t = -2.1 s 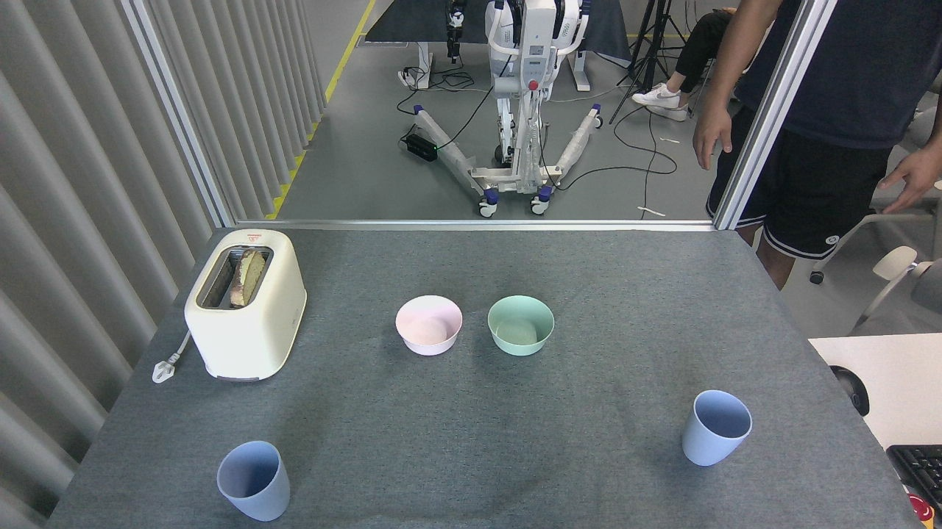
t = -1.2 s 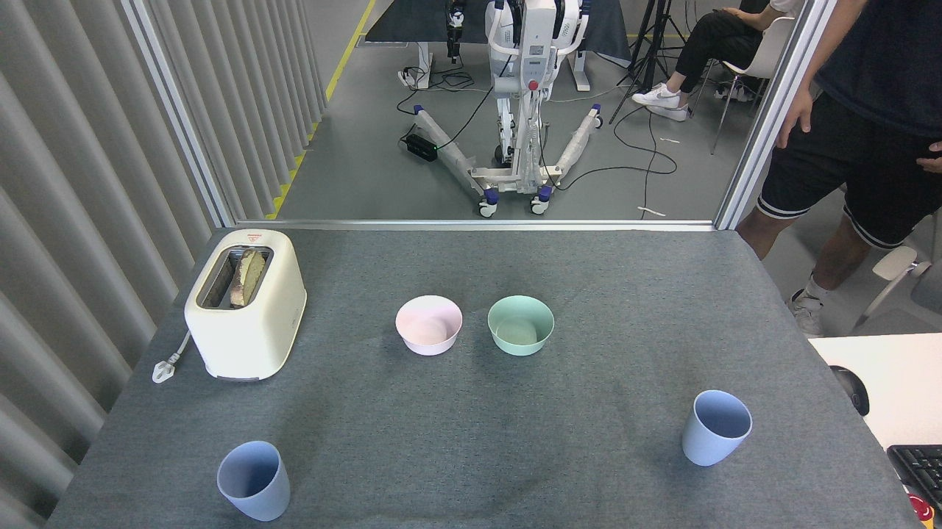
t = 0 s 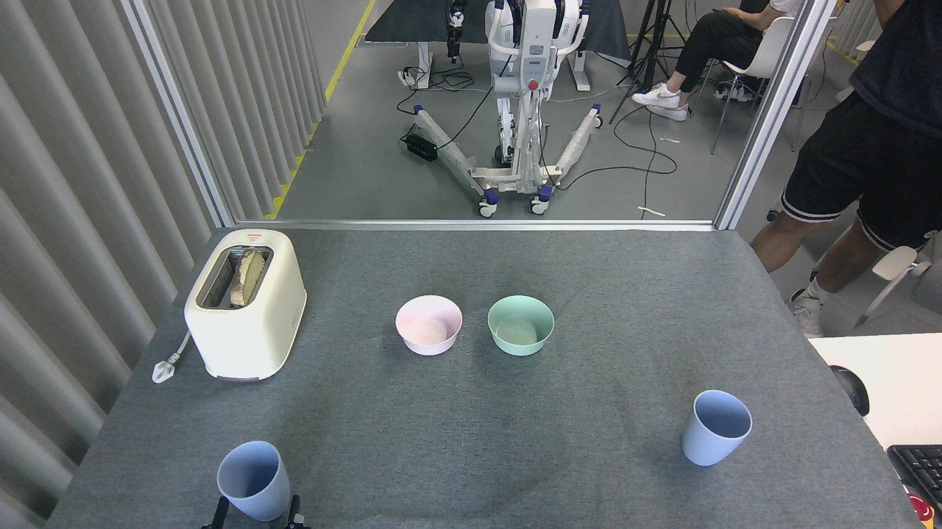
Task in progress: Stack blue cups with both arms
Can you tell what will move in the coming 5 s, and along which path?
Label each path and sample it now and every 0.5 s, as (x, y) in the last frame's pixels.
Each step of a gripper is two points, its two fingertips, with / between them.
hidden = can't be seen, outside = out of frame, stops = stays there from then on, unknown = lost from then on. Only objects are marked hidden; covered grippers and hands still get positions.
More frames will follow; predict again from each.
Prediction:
blue cup: (256, 482) (258, 480) (321, 468) (443, 463) (486, 479) (479, 480) stops
robot's left gripper: (236, 501)/(301, 500) (251, 485)/(291, 485) (299, 464)/(332, 468) (462, 460)/(491, 479) (474, 476)/(511, 506) (461, 470)/(513, 510) (461, 508)/outside outside outside outside outside
robot's right gripper: outside outside outside outside outside outside outside outside outside/(676, 522) (743, 479)/(680, 475) (735, 446)/(675, 441)

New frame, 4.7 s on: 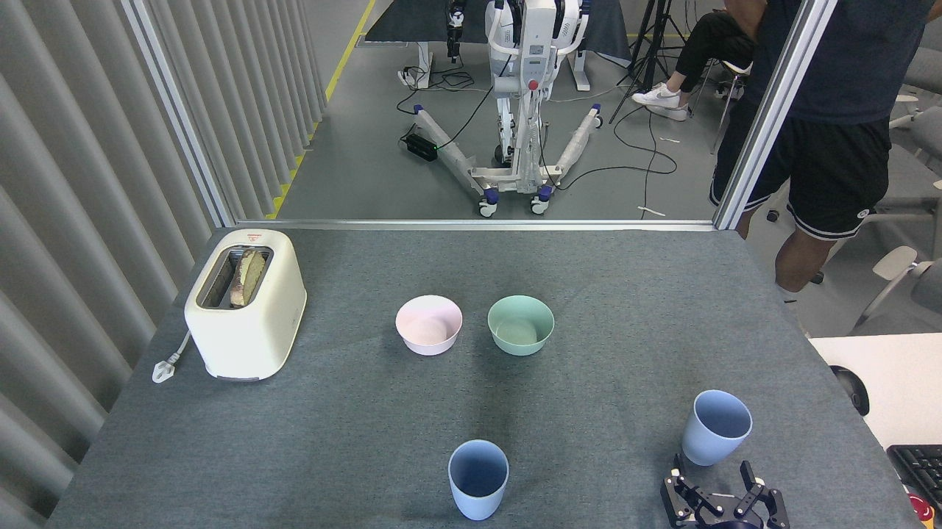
blue cup: (714, 429) (714, 429) (711, 424) (673, 415) (519, 403) (483, 430) (477, 439) (476, 460) stops
robot's right gripper: (738, 458)/(677, 453) (736, 449)/(676, 444) (721, 431)/(676, 427) (706, 408)/(675, 406) (507, 399)/(476, 415) (494, 433)/(461, 453) (477, 435)/(443, 454) (496, 435)/(439, 467) (495, 435)/(437, 468) (520, 407)/(457, 439) (702, 495)/(635, 497)

